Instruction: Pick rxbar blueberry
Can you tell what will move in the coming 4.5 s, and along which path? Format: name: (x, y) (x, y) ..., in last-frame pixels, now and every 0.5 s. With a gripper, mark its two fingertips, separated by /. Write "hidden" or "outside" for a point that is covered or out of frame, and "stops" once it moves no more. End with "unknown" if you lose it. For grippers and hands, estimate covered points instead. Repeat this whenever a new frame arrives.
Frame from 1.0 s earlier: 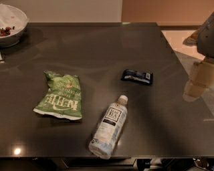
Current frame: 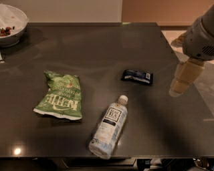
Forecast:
dark blue RXBAR blueberry bar: (137, 77) (137, 77) (137, 77) (137, 77) (137, 77) (138, 77) (139, 76) (140, 76) (143, 71) (143, 66)
robot gripper: (174, 94)/(173, 44) (159, 92)/(158, 48) (148, 90)/(147, 51) (141, 89)/(141, 55) (140, 88)/(140, 59) (139, 86)/(139, 63) (140, 83)/(139, 65) (141, 80)/(140, 68) (142, 74)/(141, 64) (143, 69)/(141, 59)

